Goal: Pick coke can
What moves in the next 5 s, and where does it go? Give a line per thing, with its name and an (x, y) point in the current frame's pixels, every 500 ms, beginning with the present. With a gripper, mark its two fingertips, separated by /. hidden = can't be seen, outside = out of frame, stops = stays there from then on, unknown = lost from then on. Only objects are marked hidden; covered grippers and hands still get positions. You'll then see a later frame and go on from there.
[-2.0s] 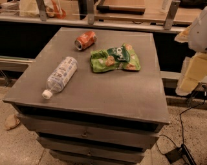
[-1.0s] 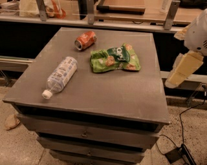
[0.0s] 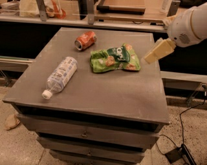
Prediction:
robot gripper: (144, 62)/(163, 22) (130, 52)/(153, 19) (123, 47)/(147, 17) (117, 44)/(143, 17) (111, 44)/(138, 16) (104, 39)/(133, 11) (100, 36)/(129, 6) (104, 35)/(129, 1) (107, 35)/(127, 0) (108, 34)/(121, 0) (107, 34)/(113, 0)

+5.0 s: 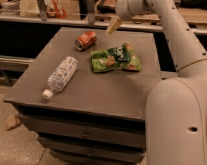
green chip bag: (115, 59) (115, 59) (115, 59) (112, 58) (107, 55) (104, 53) stops
robot gripper: (107, 34)/(113, 0) (112, 39)/(102, 2) (115, 46)/(99, 7) (113, 52)/(98, 10) (108, 44)/(93, 5) (105, 35)/(92, 0) (104, 32)/(91, 0) (101, 37)/(85, 4) (97, 43)/(79, 8) (94, 46)/(75, 12) (90, 46)/(74, 18)

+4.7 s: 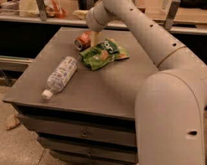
red coke can: (86, 41) (85, 40) (83, 40) (80, 38) stops
robot gripper: (93, 46)/(73, 13) (89, 45)/(74, 20) (84, 44)/(75, 28) (81, 40)/(78, 33) (80, 39)/(78, 32) (81, 39)/(77, 33) (87, 44)/(73, 25) (92, 48)/(69, 16) (92, 47)/(68, 16) (91, 46)/(68, 17) (92, 47)/(68, 18)

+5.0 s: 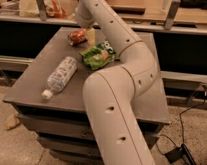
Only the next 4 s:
red coke can: (79, 37) (80, 37) (82, 38) (84, 38) (85, 37) (90, 26) (96, 18) (101, 15) (102, 17)
robot gripper: (92, 47)/(68, 18) (89, 46)/(70, 24) (87, 46)/(73, 30) (85, 46)/(74, 35) (85, 45)/(75, 34) (89, 35)/(80, 24) (94, 27)/(88, 13) (97, 22)/(94, 7) (96, 24)/(96, 7)

